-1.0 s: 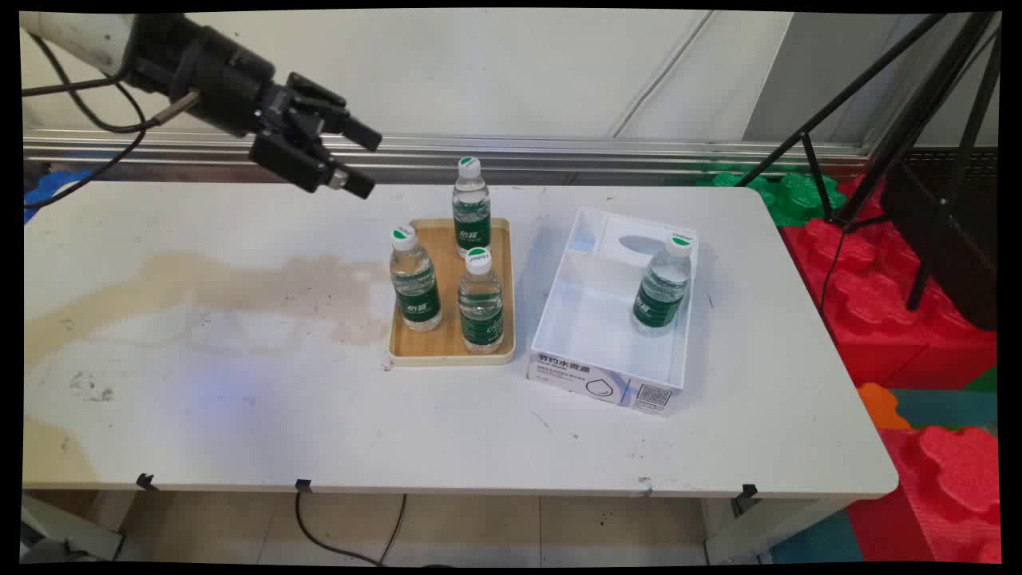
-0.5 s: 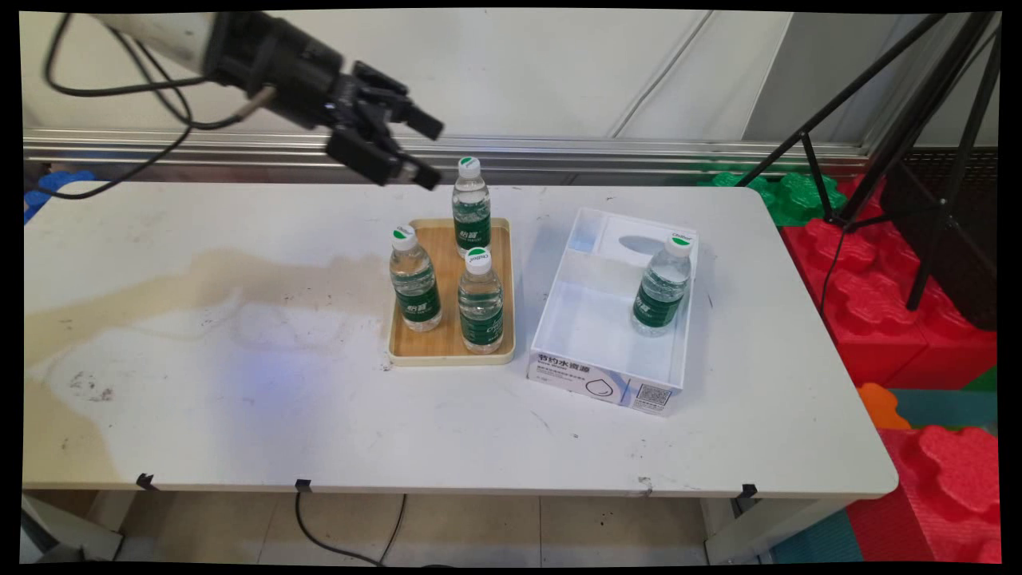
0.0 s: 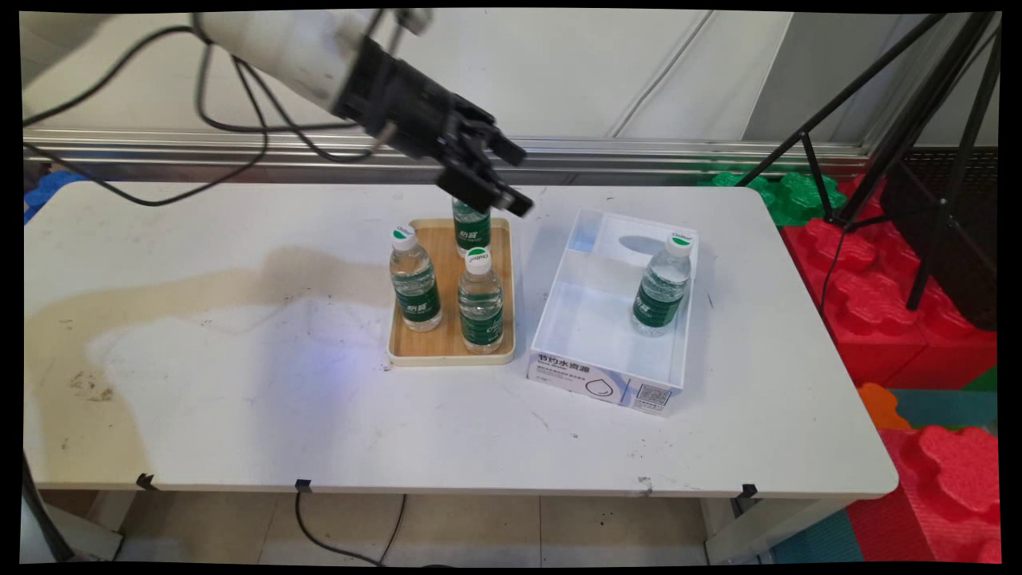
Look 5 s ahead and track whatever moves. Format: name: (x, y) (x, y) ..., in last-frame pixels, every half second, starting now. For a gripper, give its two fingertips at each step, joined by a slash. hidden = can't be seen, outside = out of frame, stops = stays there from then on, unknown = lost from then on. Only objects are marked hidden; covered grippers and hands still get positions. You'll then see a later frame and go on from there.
water bottle with green label: (663, 286) (663, 286) (663, 286) (663, 285) (664, 284) (659, 271) (651, 254) (644, 236) (612, 198) (563, 167) (498, 134)
black two-finger gripper: (529, 208)/(522, 157) (593, 250)/(582, 198) (628, 280)/(621, 229) (653, 292)/(645, 244) (675, 297)/(665, 254) (675, 286)/(666, 244) (667, 268)/(659, 226) (660, 250)/(652, 209) (629, 212)/(620, 171) (582, 180)/(574, 140) (514, 149)/(511, 110)

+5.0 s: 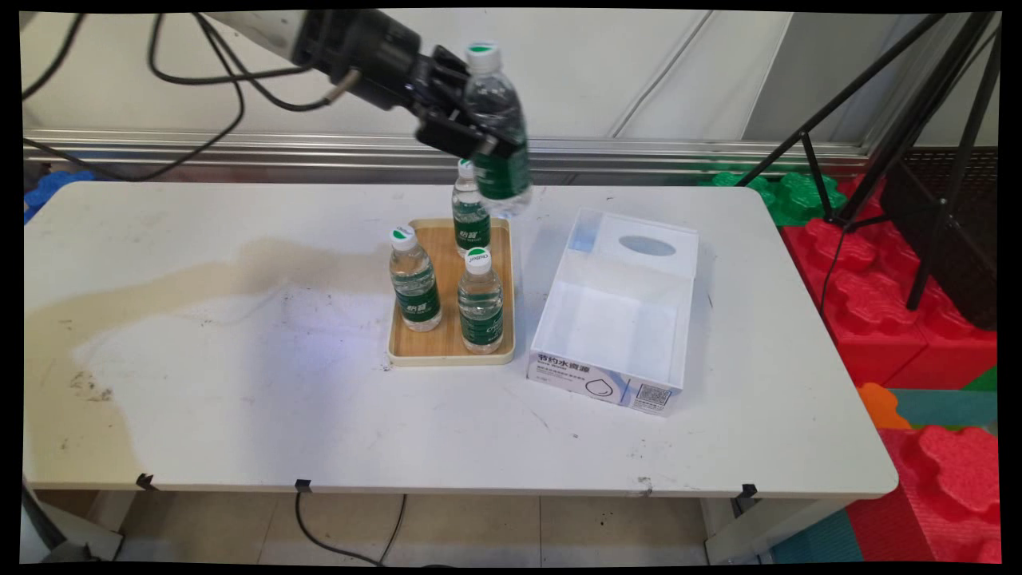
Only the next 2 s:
water bottle with green label: (498, 134) (431, 135) (388, 153) (392, 184) (406, 207)
black two-finger gripper: (514, 149)/(511, 110) (444, 151)/(446, 113) (401, 165)/(404, 128) (404, 196)/(406, 160) (417, 218)/(417, 183)

